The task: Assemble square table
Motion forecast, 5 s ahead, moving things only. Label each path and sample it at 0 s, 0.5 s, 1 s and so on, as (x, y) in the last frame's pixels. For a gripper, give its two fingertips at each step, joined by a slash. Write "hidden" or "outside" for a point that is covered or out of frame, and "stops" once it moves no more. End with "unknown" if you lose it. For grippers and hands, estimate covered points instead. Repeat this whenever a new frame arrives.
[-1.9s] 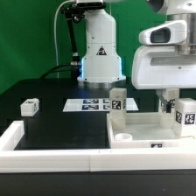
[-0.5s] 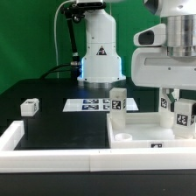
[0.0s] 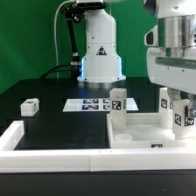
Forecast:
gripper: (180, 112)/(191, 115) (180, 111)/(190, 116) (174, 110)/outside (170, 111)/outside (170, 110)/outside (178, 110)/(194, 110) (178, 110)/(194, 110) (178, 110)/(194, 112) (180, 109)/(191, 113) (179, 107)/outside (175, 108)/outside

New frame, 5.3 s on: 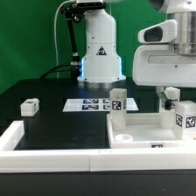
gripper: (172, 110)/outside (171, 111)/outside (180, 111)/(194, 111) (179, 111)/outside (178, 110)/(194, 113) (180, 109)/(190, 113) (179, 108)/(194, 115) (177, 107)/outside (174, 109)/outside (172, 111)/outside (175, 111)/outside

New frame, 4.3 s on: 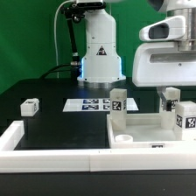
white square tabletop: (153, 132) (153, 132) (153, 132) (152, 132) (149, 132) (146, 131) stops
white table leg with tags: (186, 121) (187, 121) (187, 121) (185, 121) (181, 121) (177, 122) stops
gripper: (172, 110)/outside (172, 111)/outside (181, 111)/outside (175, 111)/(192, 112) (168, 111)/(185, 112) (158, 103)/(194, 105) (135, 85)/(171, 85) (129, 85)/(166, 85) (81, 83)/(116, 82) (70, 83)/(105, 83) (31, 87)/(63, 87)

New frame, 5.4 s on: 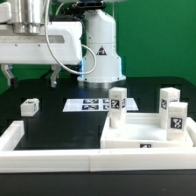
gripper: (16, 87)/(47, 87) outside/(30, 88) (2, 92)/(31, 93) (5, 93)/(33, 94) (10, 101)/(35, 100) (12, 101)/(37, 100) (8, 103)/(33, 102) (3, 103)/(28, 101) (7, 102)/(32, 102) (12, 102)/(36, 102) (15, 105)/(39, 104)

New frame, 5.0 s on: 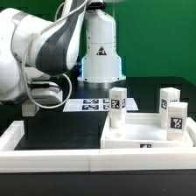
white table leg with tags: (31, 108) (31, 108) (29, 107) (31, 100) (33, 94) (35, 87) (38, 82) (41, 85) (64, 85) (66, 88) (80, 90)
gripper: (15, 105)/(39, 104) (20, 105)/(36, 105) (22, 105)/(33, 105) (26, 96)/(37, 95) (26, 90)/(37, 90) (30, 86)/(43, 86) (28, 81)/(41, 81) (37, 83)/(50, 83) (57, 82)/(71, 82) (60, 85)/(74, 85) (92, 90)/(107, 89)

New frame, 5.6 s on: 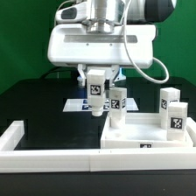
white table leg with tags: (96, 92) (109, 97) (111, 102) (109, 106) (110, 109) (113, 111) (115, 113) (115, 115) (113, 118) stops
gripper: (93, 88)/(108, 89) (105, 94)/(121, 94) (105, 95)/(121, 95) (104, 100)/(119, 101) (106, 107)/(122, 108) (108, 107)/(124, 108) (109, 109)/(125, 110) (107, 112)/(123, 113) (107, 114)/(123, 116) (100, 113)/(132, 116) (98, 113)/(133, 116)

